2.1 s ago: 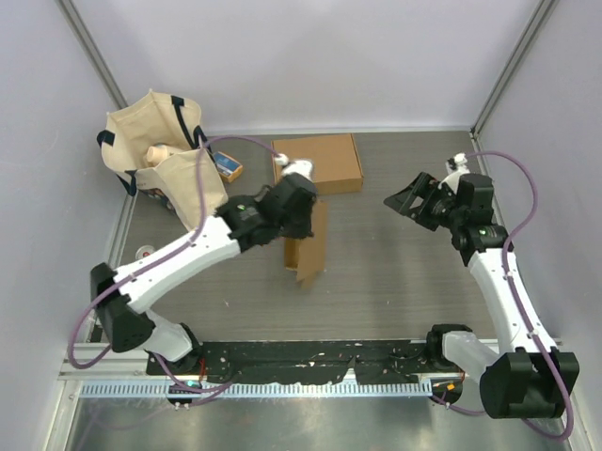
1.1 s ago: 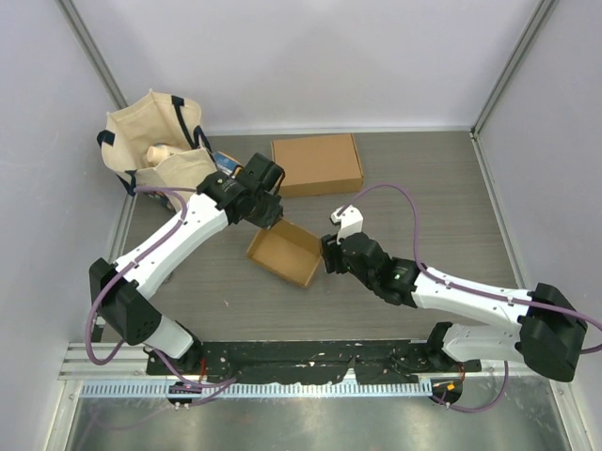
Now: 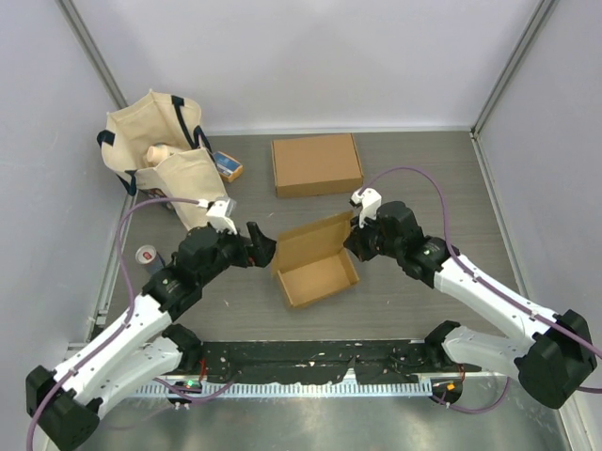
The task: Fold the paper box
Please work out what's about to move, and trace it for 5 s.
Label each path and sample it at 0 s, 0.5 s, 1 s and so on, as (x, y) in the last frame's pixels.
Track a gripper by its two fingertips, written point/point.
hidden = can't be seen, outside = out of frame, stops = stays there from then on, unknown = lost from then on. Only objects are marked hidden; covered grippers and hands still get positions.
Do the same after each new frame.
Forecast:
small brown paper box: (314, 259) (315, 235) (314, 240) (313, 242) (315, 240) (320, 238) (318, 224) (315, 218) (309, 222) (309, 223) (312, 228)
robot's left gripper: (252, 239)/(278, 242) (248, 242)/(274, 241) (255, 228)/(284, 233) (279, 215)/(291, 219) (284, 210)/(286, 211) (285, 219)/(285, 219) (278, 223)/(286, 225) (254, 212)/(277, 215) (276, 187)/(291, 194) (286, 192)/(288, 193) (288, 209)/(288, 209)
robot's right gripper: (346, 244)/(346, 243) (351, 246)/(351, 246) (350, 249)/(351, 248) (349, 250)/(350, 249) (348, 249)/(349, 248) (354, 237)/(355, 237) (350, 229)/(351, 229) (345, 232)/(346, 232) (340, 240)/(341, 239) (340, 240)/(341, 240) (353, 230)/(355, 231)

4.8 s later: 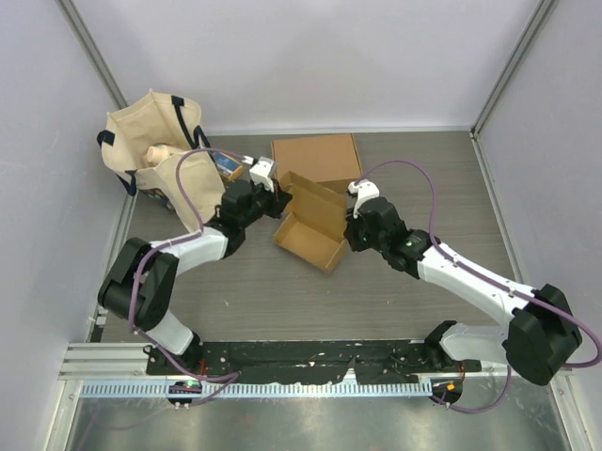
small brown paper box: (311, 222) (312, 234) (312, 244) (314, 240) (317, 241) (318, 242) (317, 239) (315, 237) (318, 243) stops
robot's left gripper: (292, 195)/(292, 195) (284, 215)/(285, 215) (281, 229)/(281, 229) (279, 232)/(279, 232) (282, 232)/(282, 232) (282, 232)/(283, 232) (283, 232)/(283, 232) (283, 227)/(284, 227) (288, 230)/(289, 230) (288, 243)/(289, 243) (287, 244)/(288, 244)
robot's right gripper: (346, 233)/(347, 233) (350, 236)/(352, 236) (340, 244)/(358, 244) (344, 241)/(368, 233) (352, 219)/(369, 211) (345, 223)/(354, 217) (350, 225)/(355, 222) (348, 226)/(348, 226) (351, 233)/(352, 233) (349, 242)/(353, 242) (348, 254)/(372, 261)

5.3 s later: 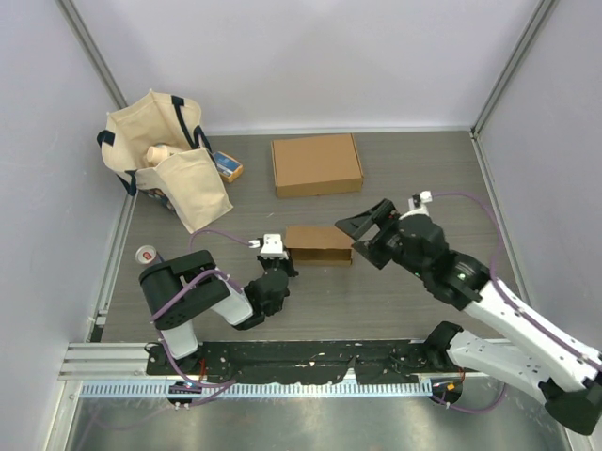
small brown paper box: (318, 244) (318, 244) (310, 244) (313, 244) (316, 244) (313, 244) (309, 241) (309, 238) (307, 238) (301, 256) (302, 265)
robot's left gripper: (288, 244)/(289, 244) (288, 245)/(289, 245) (281, 258)/(307, 262) (290, 258)/(300, 263) (309, 265)/(313, 266) (290, 241)/(312, 247) (258, 248)/(283, 239) (273, 240)/(294, 231) (290, 240)/(297, 229) (279, 264)/(285, 247) (279, 275)/(283, 256)
robot's right gripper: (336, 224)/(352, 244) (332, 245)/(337, 261) (322, 243)/(323, 245) (324, 255)/(327, 266) (331, 267)/(345, 270) (338, 240)/(347, 241) (340, 236)/(341, 237) (344, 236)/(345, 237) (347, 228)/(367, 229) (296, 282)/(309, 253) (303, 282)/(309, 255)

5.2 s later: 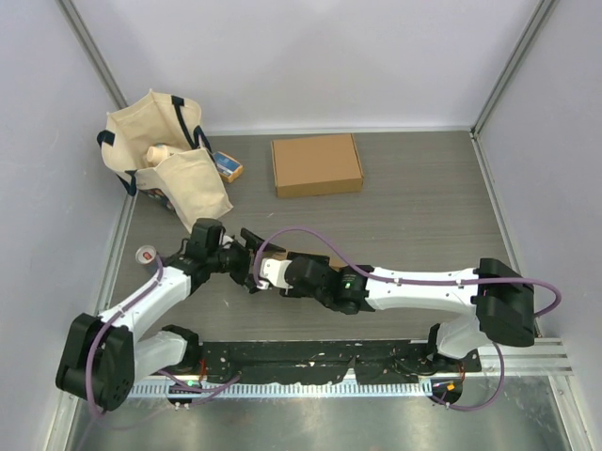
small brown paper box: (303, 266) (310, 266) (318, 266) (323, 266) (324, 264) (322, 263) (319, 265) stops
robot's left gripper: (277, 280)/(284, 250) (243, 266)/(255, 251) (254, 248)/(272, 244) (280, 230)/(294, 236) (284, 232)/(290, 235) (292, 236)/(292, 236) (284, 244)/(284, 244) (282, 246)/(283, 246) stops
robot's right gripper: (304, 277)/(308, 258) (313, 267)/(319, 248) (316, 271)/(322, 255) (316, 274)/(323, 258) (316, 273)/(321, 258) (315, 270)/(322, 256) (311, 272)/(318, 257) (308, 270)/(319, 252) (342, 245)/(364, 239) (354, 266)/(361, 265) (351, 266)/(352, 266)

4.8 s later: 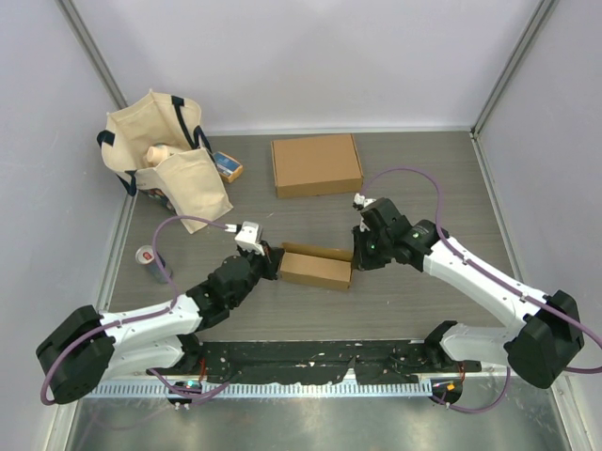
small brown paper box: (316, 266) (316, 266) (318, 266) (318, 267) (320, 271) (322, 273) (326, 278) (326, 280) (324, 278) (327, 270) (330, 270)
robot's left gripper: (282, 249)/(283, 249) (284, 249)/(284, 249) (284, 251)/(284, 251) (285, 251)/(285, 251) (286, 258)/(287, 258) (289, 260)/(289, 260) (292, 263)/(292, 263) (292, 263)/(292, 263) (288, 265)/(288, 265) (289, 265)/(289, 265) (296, 269)/(296, 269)
robot's right gripper: (353, 266)/(354, 266) (352, 265)/(352, 265) (350, 259)/(351, 259) (349, 262)/(349, 262) (352, 264)/(353, 264) (357, 268)/(357, 268) (363, 272)/(364, 272) (344, 285)/(366, 285) (338, 298)/(361, 294) (334, 272)/(357, 271) (341, 285)/(364, 290)

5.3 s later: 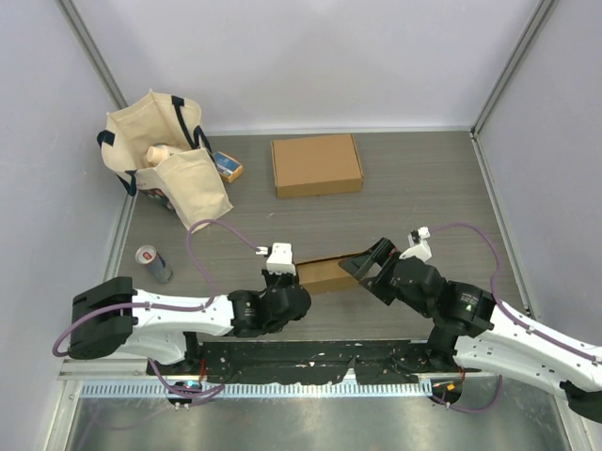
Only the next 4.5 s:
small brown paper box: (331, 273) (331, 275) (333, 275) (332, 275) (331, 273) (330, 271) (332, 270) (324, 268) (322, 268) (317, 264)
robot's left gripper: (296, 269)/(296, 269) (295, 271)/(295, 271) (295, 272)/(296, 272) (296, 272)/(296, 272) (292, 275)/(303, 277) (298, 289)/(318, 301) (330, 280)/(333, 281) (322, 282)/(325, 283) stops
robot's right gripper: (340, 264)/(360, 282) (344, 259)/(355, 289) (339, 254)/(351, 284) (333, 253)/(345, 284) (332, 257)/(343, 282) (334, 262)/(340, 278) (337, 265)/(343, 274) (332, 255)/(348, 265) (339, 240)/(348, 247) (339, 242)/(340, 243)

